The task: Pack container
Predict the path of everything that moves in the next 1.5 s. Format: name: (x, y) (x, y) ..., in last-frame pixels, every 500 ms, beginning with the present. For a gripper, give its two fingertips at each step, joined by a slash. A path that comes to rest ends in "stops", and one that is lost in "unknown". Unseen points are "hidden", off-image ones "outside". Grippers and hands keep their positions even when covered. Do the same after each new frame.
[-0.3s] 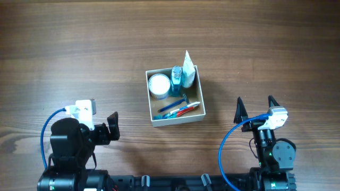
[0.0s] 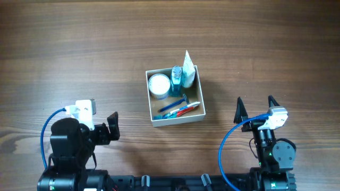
robot's left gripper: (87, 115)/(116, 114) (85, 94)/(117, 98) (90, 100)/(120, 104) (90, 100)/(120, 104)

